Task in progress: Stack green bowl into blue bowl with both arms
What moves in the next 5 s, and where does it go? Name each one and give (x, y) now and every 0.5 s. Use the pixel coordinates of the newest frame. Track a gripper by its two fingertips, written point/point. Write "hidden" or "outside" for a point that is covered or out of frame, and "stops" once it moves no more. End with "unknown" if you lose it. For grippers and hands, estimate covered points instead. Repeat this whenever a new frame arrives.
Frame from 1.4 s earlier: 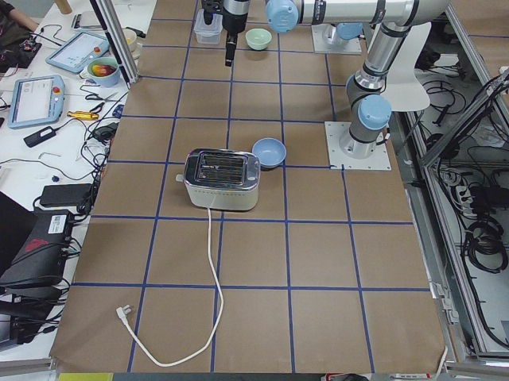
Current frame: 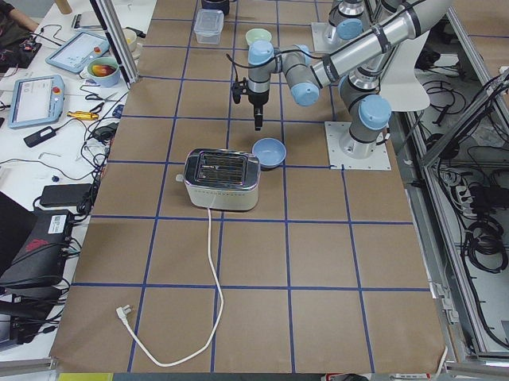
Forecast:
blue bowl: (269, 153) (269, 153) (268, 152) (258, 133) (247, 113) (237, 92) (228, 76) stops
green bowl: (258, 39) (258, 39) (258, 39) (258, 39) (258, 39) (258, 39) (259, 39) (258, 38) (241, 33) (236, 46) (231, 59)
left gripper: (258, 131)/(258, 126) (263, 138)/(264, 133) (268, 143)/(269, 138) (257, 124)/(258, 119) (247, 103)/(247, 100) (236, 83)/(237, 79) (227, 65)/(227, 62) (221, 60)/(221, 56) (215, 58)/(216, 54) (217, 61)/(218, 57) (219, 63)/(220, 59)
right gripper: outside outside outside outside outside outside (258, 31)/(258, 28) (258, 33)/(258, 30) (243, 29)/(243, 26) (238, 41)/(238, 38) (233, 54)/(233, 50)

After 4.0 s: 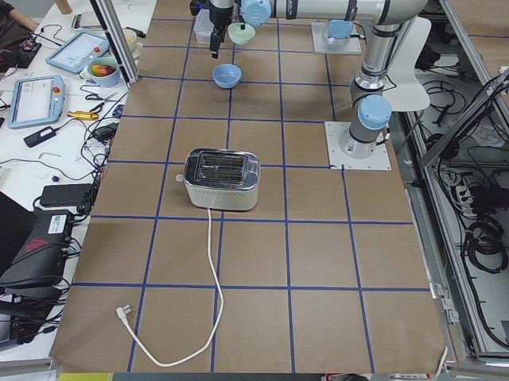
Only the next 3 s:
green bowl: (241, 33) (236, 46) (231, 59) (227, 69) stops
left gripper: (215, 58)/(216, 54) (217, 61)/(218, 57) (219, 63)/(220, 59) (220, 65)/(221, 61) stops
right gripper: (243, 29)/(243, 26) (238, 41)/(238, 38) (233, 54)/(233, 50) (229, 62)/(229, 58) (228, 58)/(228, 54) (227, 53)/(227, 50) (227, 50)/(227, 46)

